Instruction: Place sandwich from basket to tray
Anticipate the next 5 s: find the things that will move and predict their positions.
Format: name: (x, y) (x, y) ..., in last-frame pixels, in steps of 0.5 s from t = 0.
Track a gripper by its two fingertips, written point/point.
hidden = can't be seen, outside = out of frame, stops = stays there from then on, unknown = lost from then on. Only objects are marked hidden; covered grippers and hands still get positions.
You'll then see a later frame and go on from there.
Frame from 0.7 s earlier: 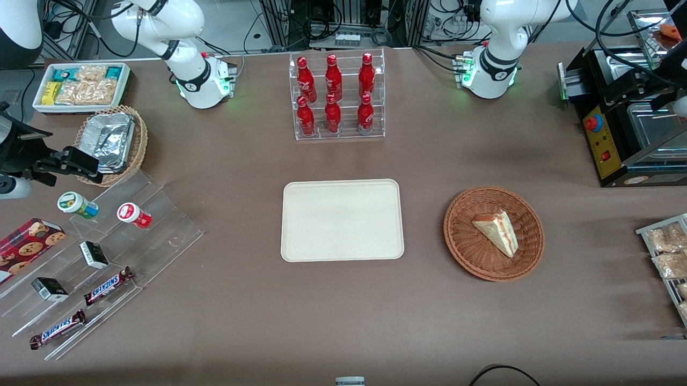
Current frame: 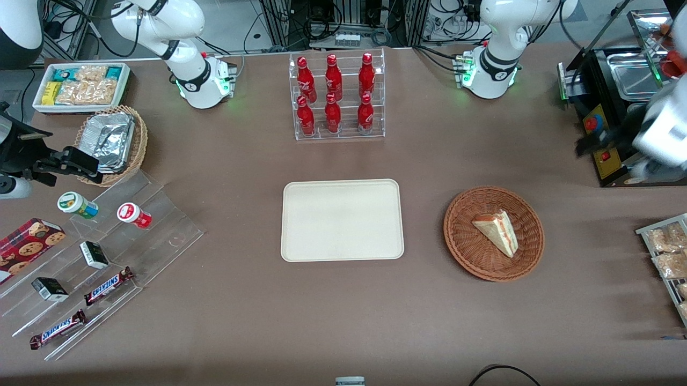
triangular sandwich: (498, 232) (498, 232) (498, 232) (498, 232) (501, 231) (484, 229) (428, 224) (372, 219) (335, 216) stops
right gripper: (616, 157)/(608, 161) (557, 198)/(547, 204) (518, 222)/(507, 230) (510, 224)/(499, 232) (510, 226)/(499, 232) (493, 224)/(482, 229) (436, 220)/(424, 223) (380, 216)/(366, 217) (359, 208)/(343, 208) (407, 193)/(391, 193) (455, 177)/(438, 177)

